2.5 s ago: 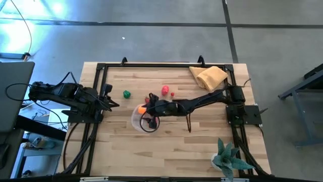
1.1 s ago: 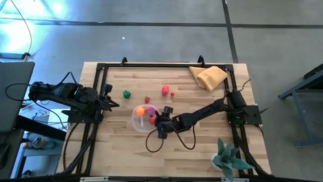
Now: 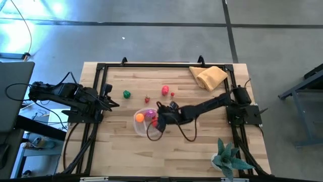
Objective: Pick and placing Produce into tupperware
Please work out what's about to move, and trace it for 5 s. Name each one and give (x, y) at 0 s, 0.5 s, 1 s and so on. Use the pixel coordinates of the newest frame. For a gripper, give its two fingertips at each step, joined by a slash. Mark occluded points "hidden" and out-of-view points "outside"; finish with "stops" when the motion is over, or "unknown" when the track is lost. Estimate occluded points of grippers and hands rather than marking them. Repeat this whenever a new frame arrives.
robot's left gripper: (119, 106)/(119, 106) (119, 106)/(119, 106) (119, 106)/(119, 106) (119, 106)/(119, 106) (119, 106)/(119, 106) (119, 106)/(119, 106) (119, 106)/(119, 106) (120, 105)/(120, 105) (124, 97)/(124, 97) (126, 94)/(126, 94) (124, 85)/(124, 85)
robot's right gripper: (158, 118)/(161, 113) (159, 118)/(163, 114) (159, 116)/(163, 111) (158, 118)/(160, 112) (157, 117)/(157, 115) (165, 110)/(165, 110) (184, 107)/(184, 107) (193, 103)/(193, 103) (194, 96)/(194, 96) stops

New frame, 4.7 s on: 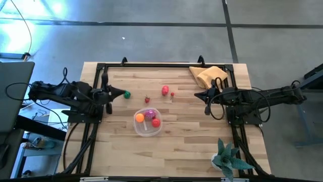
robot's left gripper: (126, 92)/(126, 92) (120, 82)/(120, 82) (121, 80)/(121, 80) (131, 86)/(131, 86) (129, 90)/(129, 90) (126, 93)/(126, 93) (122, 93)/(128, 91) (120, 95)/(131, 91) (122, 97)/(132, 94) stops

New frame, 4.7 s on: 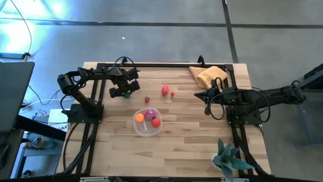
green bell pepper: (127, 94) (128, 94) (130, 93) (134, 102) (138, 112) (144, 124) (145, 126) (145, 128) stops
robot's left gripper: (124, 96)/(130, 94) (125, 96)/(131, 94) (127, 95)/(133, 94) (132, 98)/(138, 98) (134, 113)/(142, 113) (139, 123)/(146, 124) (140, 123)/(148, 125) (138, 118)/(149, 122) (142, 95)/(153, 100) (156, 91)/(167, 95) (159, 89)/(169, 95)

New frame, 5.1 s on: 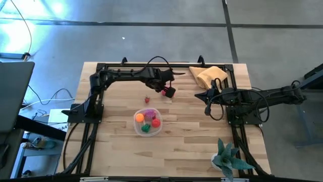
pink oval fruit: (165, 90) (165, 90) (165, 90) (165, 90) (165, 90) (165, 90) (164, 90) (165, 88) (160, 92) (155, 105) (150, 117)
robot's left gripper: (159, 89)/(169, 94) (159, 86)/(170, 92) (160, 88)/(171, 92) (160, 90)/(170, 93) (160, 90)/(168, 93) (162, 91)/(167, 92) (162, 91)/(167, 92) (162, 88)/(168, 90) (157, 91)/(162, 94) (153, 102)/(159, 105) (142, 111)/(148, 113)

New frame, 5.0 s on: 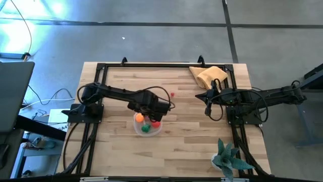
robot's left gripper: (142, 111)/(148, 113) (143, 118)/(149, 120) (144, 121)/(150, 123) (142, 121)/(151, 124) (147, 106)/(156, 110) (147, 92)/(153, 98) (141, 83)/(142, 92) (146, 81)/(145, 90) (144, 87)/(141, 95) (151, 93)/(144, 99) (152, 96)/(144, 101)

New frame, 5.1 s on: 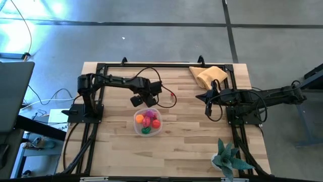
robot's left gripper: (152, 97)/(144, 101) (152, 97)/(144, 101) (151, 98)/(143, 102) (148, 99)/(144, 101) (148, 98)/(145, 100) (149, 98)/(145, 100) (150, 94)/(146, 96) (152, 103)/(148, 105) (158, 118)/(154, 120) stops

